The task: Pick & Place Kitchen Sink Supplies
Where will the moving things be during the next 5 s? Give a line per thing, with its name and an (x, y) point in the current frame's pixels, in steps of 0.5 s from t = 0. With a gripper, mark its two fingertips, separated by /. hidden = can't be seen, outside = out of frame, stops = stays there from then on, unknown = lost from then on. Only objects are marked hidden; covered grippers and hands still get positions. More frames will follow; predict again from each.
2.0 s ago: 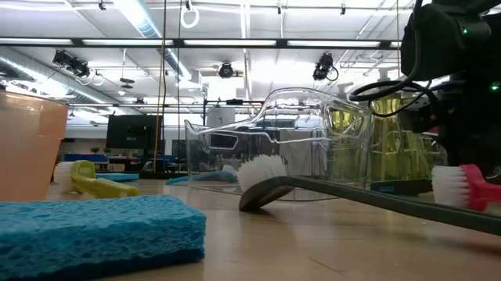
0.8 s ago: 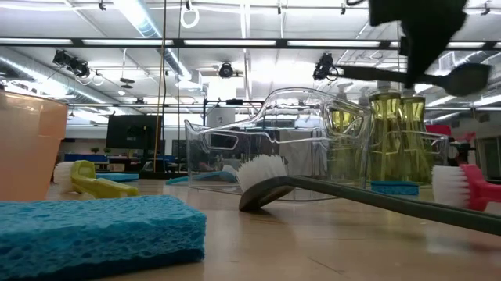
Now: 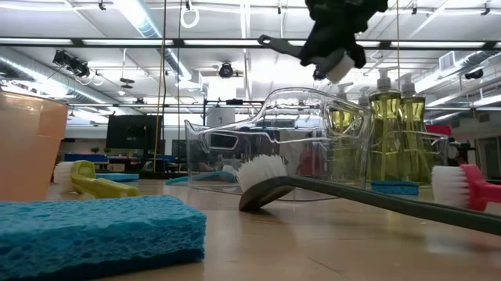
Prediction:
dark gray dish brush: (312, 59) (290, 88) (290, 89) (290, 109) (287, 133) (284, 152) (280, 170) (278, 173) stops
robot's right gripper: (302, 60)/(302, 61) (287, 94)/(288, 94) (283, 92)/(283, 92) (283, 112)/(284, 113) (282, 130)/(285, 132) (283, 130)/(289, 135) (270, 103)/(277, 118) (277, 42)/(278, 59) (305, 27)/(296, 45) (335, 15)/(316, 30) (480, 10)/(422, 16)

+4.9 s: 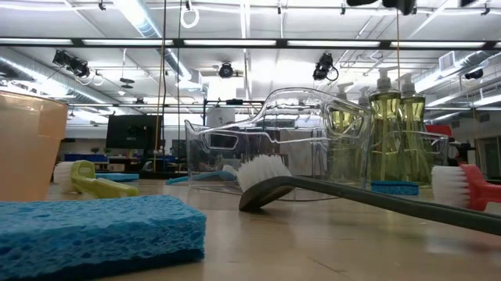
red dish brush: (471, 188) (471, 188) (471, 188) (471, 188) (474, 188) (481, 143) (470, 95) (384, 32) (309, 32) (276, 81) (273, 106)
robot's right gripper: (463, 4)/(408, 14) outside/(482, 33) outside outside outside outside outside outside (292, 30)/(292, 31) (274, 96)/(275, 96) (274, 116)/(275, 117)

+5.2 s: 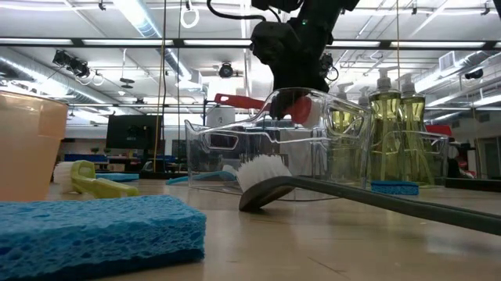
red dish brush: (273, 108) (273, 110) (272, 137) (270, 176) stops
robot's right gripper: (274, 116)/(275, 117) (274, 115)/(278, 118) (280, 117)/(284, 120) (279, 115)/(287, 122) (278, 85)/(284, 96) (290, 16)/(285, 39) outside outside outside/(452, 6) (376, 66)/(358, 98) (332, 178)/(328, 181)

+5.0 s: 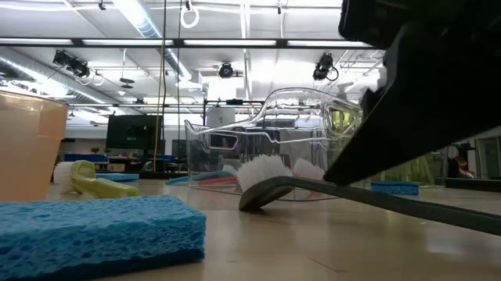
dark gray dish brush: (359, 195) (359, 195) (355, 194) (352, 190) (354, 150) (343, 78) (315, 35) (291, 24) (275, 60) (274, 97) (273, 134)
robot's right gripper: (332, 178)/(328, 181) (312, 191)/(315, 193) (320, 204)/(320, 205) (326, 208)/(326, 209) (340, 177)/(339, 179) (336, 44)/(335, 55) outside (263, 23)/(264, 28) (260, 61)/(263, 64) (258, 103)/(260, 106) (253, 146)/(256, 148)

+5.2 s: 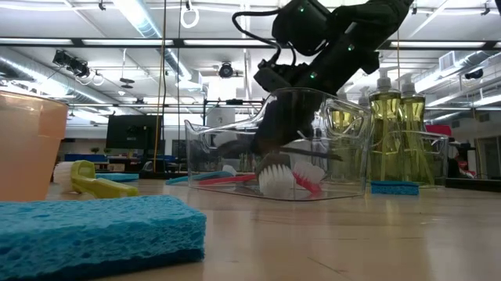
dark gray dish brush: (272, 148) (274, 160) stops
robot's right gripper: (251, 150)/(253, 152) (249, 149)/(254, 152) (246, 146)/(256, 153) (226, 96)/(236, 108) outside/(199, 22) outside/(223, 11) (294, 35)/(289, 44) (348, 91)/(339, 91) (375, 112)/(365, 113) (387, 131)/(378, 130) (420, 157)/(406, 153)

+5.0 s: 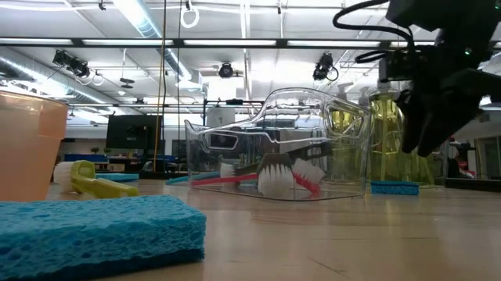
blue sponge: (395, 188) (395, 188) (395, 188) (395, 188) (396, 188) (396, 187) (390, 183) (377, 168) (353, 135) (315, 86) (289, 54)
robot's right gripper: (420, 157)/(406, 153) (419, 175)/(403, 167) (398, 176)/(388, 165) (391, 189)/(384, 174) (395, 193)/(389, 183) (396, 196)/(394, 193) (393, 189)/(392, 189) (375, 161)/(375, 161) (354, 128)/(354, 128) (309, 69)/(309, 69) (285, 27)/(285, 27)

